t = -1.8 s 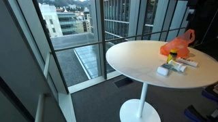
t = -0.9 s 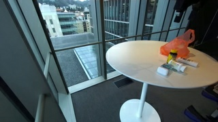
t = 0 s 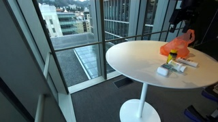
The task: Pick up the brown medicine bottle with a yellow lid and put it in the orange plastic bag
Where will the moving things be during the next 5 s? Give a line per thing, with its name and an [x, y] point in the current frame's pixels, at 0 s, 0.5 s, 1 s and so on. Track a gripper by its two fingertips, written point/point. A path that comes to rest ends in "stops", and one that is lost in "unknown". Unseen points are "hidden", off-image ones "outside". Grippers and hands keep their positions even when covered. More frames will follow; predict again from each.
brown medicine bottle with yellow lid: [172, 57] [172, 57] [172, 57] [172, 57] [172, 57] [171, 53] [171, 50] [172, 45] [182, 35] [193, 25] [200, 27]
gripper: [184, 33]/[172, 33] [185, 34]/[173, 34] [187, 40]/[175, 40] [184, 46]/[172, 46] [183, 49]/[172, 50] [181, 51]/[171, 52] [175, 50]/[170, 51] [177, 38]/[171, 39] [188, 22]/[182, 23] [200, 19]/[193, 19] [209, 21]/[201, 21]

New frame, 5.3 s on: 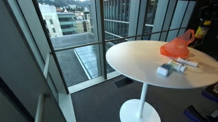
brown medicine bottle with yellow lid: [203, 30] [199, 37] [190, 37] [187, 42] [184, 46] [193, 51] [198, 50] [196, 46] [191, 44] [187, 45] [186, 48]
orange plastic bag: [177, 46] [177, 46] [176, 46] [176, 47] [176, 47] [181, 49] stops
gripper: [210, 24]/[202, 25] [206, 31]/[199, 32] [196, 32]/[189, 32] [187, 36]/[180, 36] [189, 41]/[183, 42] [199, 46]/[192, 47] [203, 45]/[196, 45] [202, 40]/[195, 40] [197, 37]/[190, 37] [193, 41]/[186, 41] [192, 44]/[186, 44]

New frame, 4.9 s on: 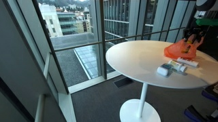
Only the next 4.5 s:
gripper: [192, 43]/[185, 43] [193, 45]/[186, 45] [196, 41]/[183, 41] [195, 31]/[182, 32] [201, 23]/[188, 25] [204, 18]/[191, 20] stops

